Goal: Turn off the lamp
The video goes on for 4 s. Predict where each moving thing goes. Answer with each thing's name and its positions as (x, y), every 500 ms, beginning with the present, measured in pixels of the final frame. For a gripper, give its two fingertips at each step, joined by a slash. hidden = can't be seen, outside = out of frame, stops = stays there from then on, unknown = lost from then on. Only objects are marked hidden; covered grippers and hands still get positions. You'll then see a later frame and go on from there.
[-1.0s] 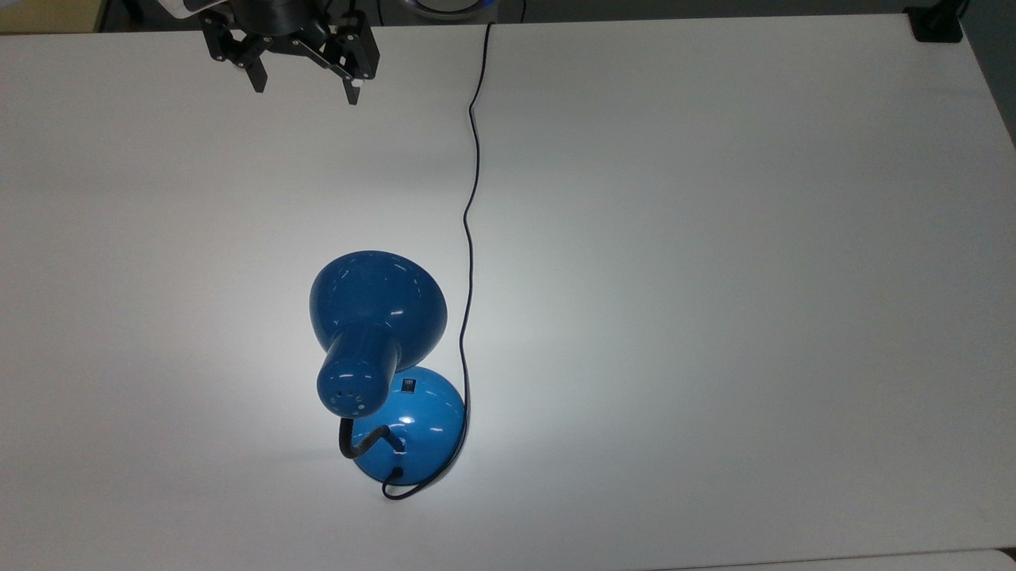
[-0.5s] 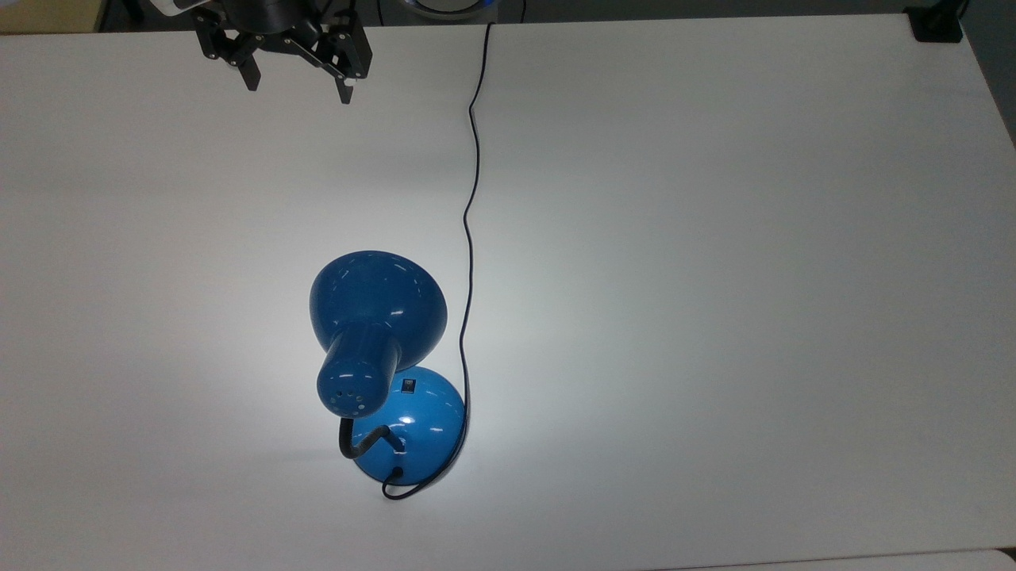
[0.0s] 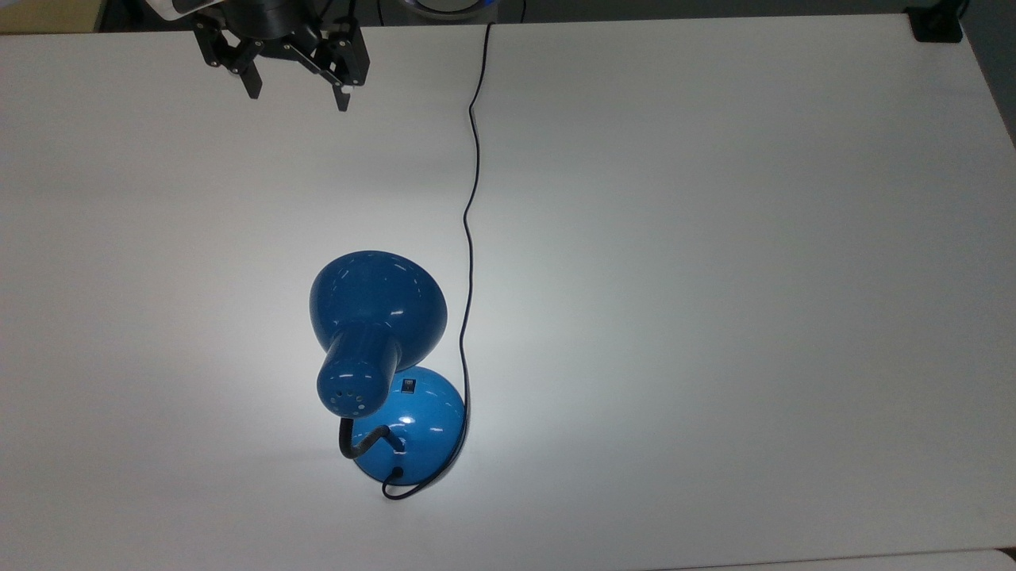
gripper: (262, 97)/(342, 106) (336, 220)/(342, 220) (374, 334)/(375, 334) (390, 372)/(391, 372) (394, 380)/(395, 380) (418, 382)/(419, 382) (420, 386)/(421, 386) (427, 358)/(428, 358) (354, 154)/(393, 157)

